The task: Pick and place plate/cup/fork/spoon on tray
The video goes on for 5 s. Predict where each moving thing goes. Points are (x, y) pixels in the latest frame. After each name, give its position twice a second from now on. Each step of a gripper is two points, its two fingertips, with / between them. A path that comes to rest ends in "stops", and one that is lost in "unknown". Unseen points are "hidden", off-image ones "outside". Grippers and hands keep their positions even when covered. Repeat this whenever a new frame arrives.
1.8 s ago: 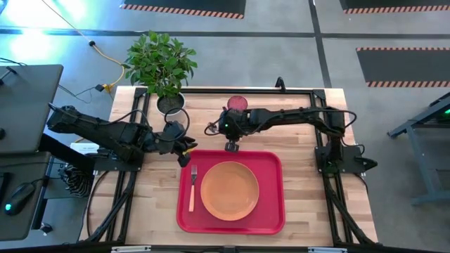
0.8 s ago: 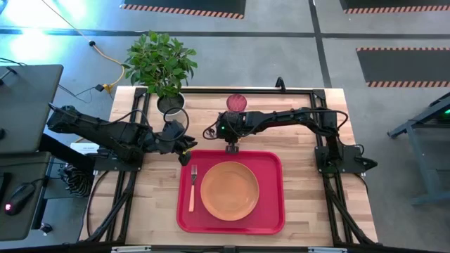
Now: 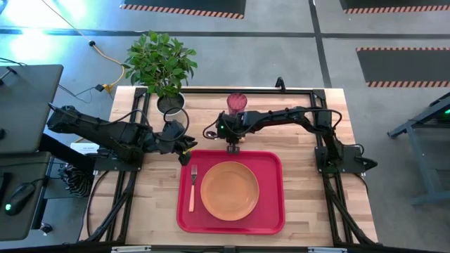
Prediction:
spoon with peach handle: (226, 136) (226, 136) (226, 136) (225, 131) stops
robot's right gripper: (227, 139)/(227, 138) (227, 140)/(227, 138) (227, 140)/(227, 138) (225, 134)/(227, 132) (223, 130)/(225, 130) (224, 130)/(226, 130) (224, 129)/(227, 130) (223, 130)/(227, 130) (222, 132)/(226, 133) (217, 128)/(221, 128) (220, 111)/(225, 109)

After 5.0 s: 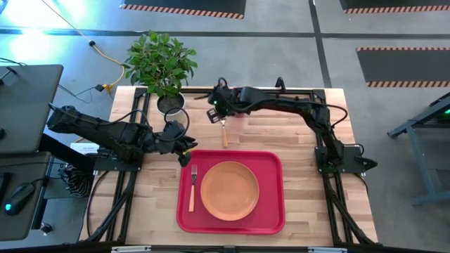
robot's left gripper: (195, 140)/(197, 143) (194, 131)/(197, 134) (203, 128)/(206, 131) (210, 108)/(214, 112) (221, 118)/(226, 120) (223, 126)/(228, 127) (222, 131)/(227, 132) stops
robot's right gripper: (220, 111)/(225, 109) (220, 91)/(225, 89) (234, 82)/(239, 79) (260, 66)/(265, 62) (274, 70)/(279, 65) (278, 75)/(283, 71) stops

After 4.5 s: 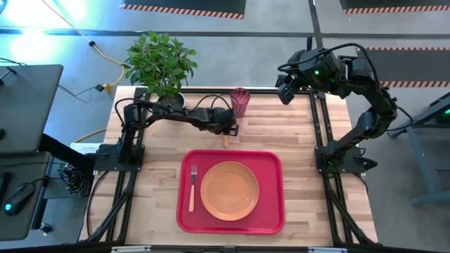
spoon with peach handle: (224, 129) (224, 129) (223, 129) (220, 130) (218, 130) (218, 130) (218, 130) (217, 130) (217, 130) (219, 134) (212, 144)
robot's left gripper: (221, 129)/(226, 130) (220, 132)/(225, 133) (220, 133)/(221, 133) (217, 132)/(217, 132) (218, 131)/(218, 131) (215, 129)/(218, 130) (214, 131)/(219, 133) (212, 132)/(217, 134) (214, 134)/(215, 135) (217, 136)/(218, 136) (210, 143)/(211, 144)

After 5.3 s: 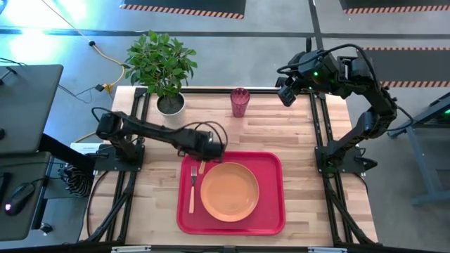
spoon with peach handle: (207, 155) (198, 180) (198, 184) (199, 189) (199, 193) stops
robot's left gripper: (204, 155)/(206, 156) (195, 177)/(197, 177) (193, 188)/(195, 188) (195, 192)/(197, 192) (196, 195)/(198, 195) (197, 196)/(200, 196) (196, 196)/(201, 196) (195, 196)/(201, 196) (191, 193)/(197, 193) (191, 177)/(197, 179) (191, 148)/(196, 151)
robot's right gripper: (280, 79)/(285, 74) (280, 79)/(285, 75) (278, 84)/(282, 81) (279, 86)/(283, 83) (279, 87)/(283, 83) (279, 86)/(283, 83) (279, 86)/(283, 83) (279, 86)/(283, 83) (279, 86)/(283, 82) (277, 90)/(281, 86) (260, 87)/(263, 83)

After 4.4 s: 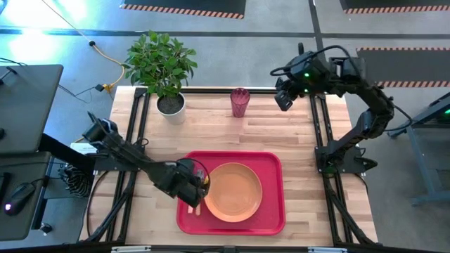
translucent pink cup: (240, 103) (240, 103) (240, 103) (240, 103) (240, 103) (240, 103) (240, 103) (241, 103) (244, 103) (249, 104) (256, 117)
robot's left gripper: (191, 181)/(197, 183) (191, 155)/(197, 157) (190, 132)/(195, 135) (189, 123)/(194, 125) (189, 122)/(194, 125) (189, 122)/(194, 125) (189, 125)/(195, 128) (189, 125)/(195, 128) (189, 125)/(195, 128) (190, 126)/(195, 129) (190, 128)/(195, 132)
robot's right gripper: (277, 88)/(281, 84) (263, 89)/(266, 86) (257, 70)/(260, 67) (250, 69)/(254, 66) (246, 76)/(250, 73) (246, 85)/(251, 80) (243, 94)/(248, 90) (245, 94)/(248, 92) (247, 89)/(247, 89) (252, 82)/(252, 82) (266, 107)/(266, 107)

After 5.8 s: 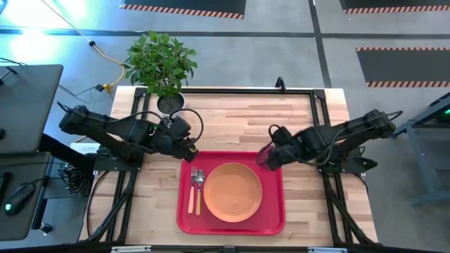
translucent pink cup: (268, 157) (269, 160) (269, 163) (269, 164) (270, 164) (270, 165) stops
robot's left gripper: (191, 133)/(195, 138) (191, 135)/(195, 140) (191, 135)/(195, 140) (191, 135)/(195, 140) (191, 135)/(195, 140) (191, 135)/(195, 140) (191, 135)/(195, 140) (191, 135)/(195, 140) (191, 136)/(195, 141) (194, 150)/(196, 156) (191, 164)/(190, 170)
robot's right gripper: (277, 150)/(277, 150) (278, 159)/(278, 159) (278, 157)/(278, 157) (277, 160)/(278, 159) (277, 161)/(278, 161) (277, 162)/(278, 161) (275, 163)/(279, 161) (276, 163)/(280, 162) (278, 158)/(282, 156) (270, 135)/(274, 132) (273, 125)/(277, 122)

